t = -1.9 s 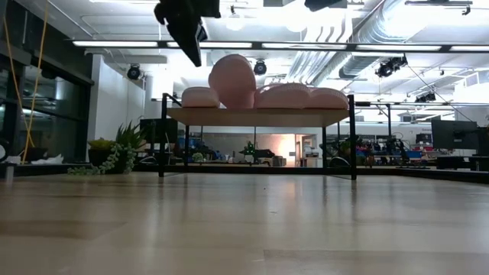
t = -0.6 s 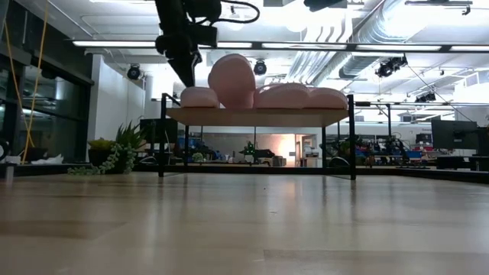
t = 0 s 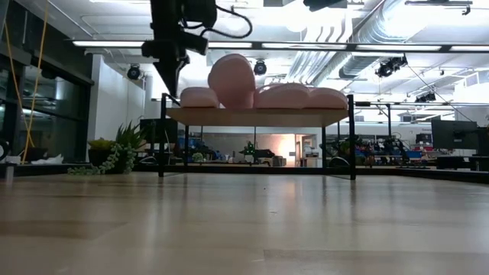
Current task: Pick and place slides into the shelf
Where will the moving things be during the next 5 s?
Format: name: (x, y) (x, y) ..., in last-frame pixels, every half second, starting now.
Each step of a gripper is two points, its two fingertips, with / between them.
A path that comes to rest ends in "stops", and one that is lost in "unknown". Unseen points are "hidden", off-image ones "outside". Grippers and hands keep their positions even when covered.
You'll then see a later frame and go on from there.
pink slide sandal: (201, 98) (196, 98) (196, 98) (196, 98) (196, 98) (190, 95) (182, 92) stops
pink slide sandal: (232, 82) (228, 82) (228, 82) (228, 82) (228, 82) (226, 87) (223, 94) stops
robot's left gripper: (171, 93)/(171, 93) (180, 92)/(180, 92) (190, 89)/(190, 89) (195, 82)/(193, 88) (197, 83)/(194, 90) (186, 83)/(182, 91) (179, 79)/(174, 87) (183, 85)/(180, 93) (195, 89)/(194, 95) (190, 92)/(187, 97) (189, 90)/(187, 95)
robot's right gripper: (307, 5)/(311, 11) (307, 5)/(311, 11) (307, 5)/(311, 11) (305, 10)/(308, 16) (302, 13)/(305, 19) (302, 12)/(305, 19) (301, 12)/(304, 18) (300, 11)/(303, 17) (298, 9)/(301, 15) stops

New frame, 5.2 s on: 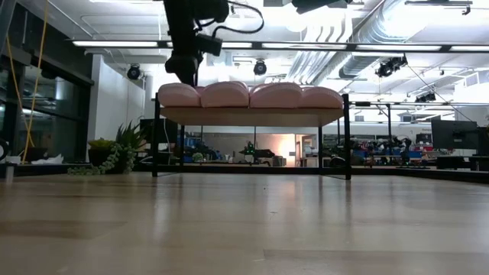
robot's left gripper: (193, 84)/(190, 90) (202, 72)/(200, 77) (210, 61)/(207, 62) (202, 12)/(198, 6) outside outside outside outside outside outside outside
robot's right gripper: (296, 6)/(299, 13) (297, 6)/(300, 13) outside/(293, 6) outside outside outside (258, 12)/(262, 19) (256, 51)/(261, 50) (245, 65)/(251, 62) (240, 74)/(245, 69) (236, 77)/(241, 71)

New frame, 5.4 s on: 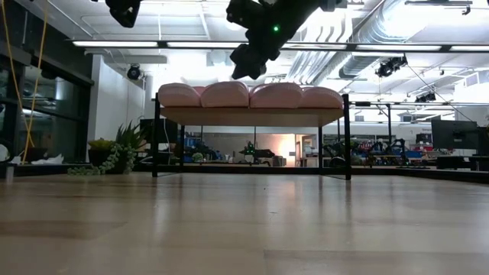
pink slide sandal: (225, 95) (225, 95) (225, 95) (225, 95) (225, 95) (223, 89) (223, 79) (223, 64) (222, 34) (195, 11) hidden
robot's right gripper: (235, 76)/(240, 70) (233, 91)/(237, 83) (232, 88)/(237, 81) (234, 87)/(240, 80) (233, 85)/(233, 84) (230, 75)/(231, 75) (233, 62)/(233, 62) (233, 41)/(233, 41) (234, 11)/(234, 11) outside outside

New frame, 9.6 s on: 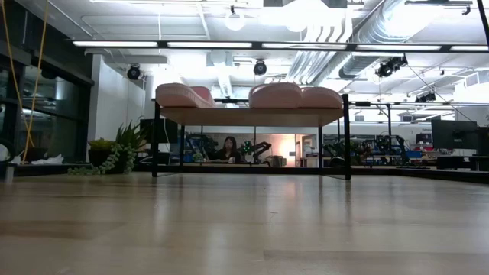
pink slide sandal: hidden (231, 2) (226, 15) (221, 28) (220, 43) (225, 60) (228, 62) (230, 73) (228, 79) stops
robot's left gripper: outside outside outside (184, 1)/(184, 6) (200, 39)/(200, 43) (203, 50)/(204, 55) (207, 50)/(208, 54) (210, 65)/(210, 70) (210, 66)/(211, 70) (210, 61)/(211, 75) (218, 51)/(223, 73)

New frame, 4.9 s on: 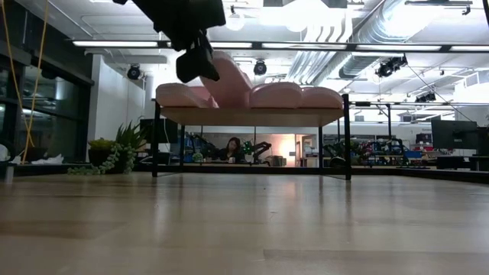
pink slide sandal: (183, 96) (183, 96) (183, 96) (183, 96) (183, 96) (183, 96) (183, 96) (183, 96) (173, 96) stops
pink slide sandal: (227, 81) (225, 89) (224, 88) (224, 88) (224, 88) (224, 88) (225, 89) (224, 88) (213, 92) stops
pink slide sandal: (276, 95) (276, 95) (276, 95) (276, 95) (276, 95) (276, 95) (276, 95) (276, 95) (265, 95) (263, 95) (261, 95)
pink slide sandal: (319, 98) (319, 98) (319, 98) (319, 98) (319, 98) (319, 98) (319, 98) (319, 98) (308, 98) stops
wooden shelf with black frame: (251, 130) (251, 130) (251, 130) (251, 130) (251, 130) (251, 130) (251, 130) (251, 130) (242, 130) stops
robot's left gripper: (213, 53)/(217, 75) (228, 55)/(229, 74) (242, 17)/(244, 31) (226, 17)/(224, 28) outside (168, 10)/(166, 7) (163, 25)/(161, 23) (162, 33)/(160, 31) stops
robot's right gripper: outside outside outside outside (267, 3)/(270, 7) (262, 55)/(264, 59) (254, 67)/(256, 71) (250, 77)/(253, 79) (240, 87)/(244, 89) (245, 93)/(249, 93) (239, 89)/(242, 91)

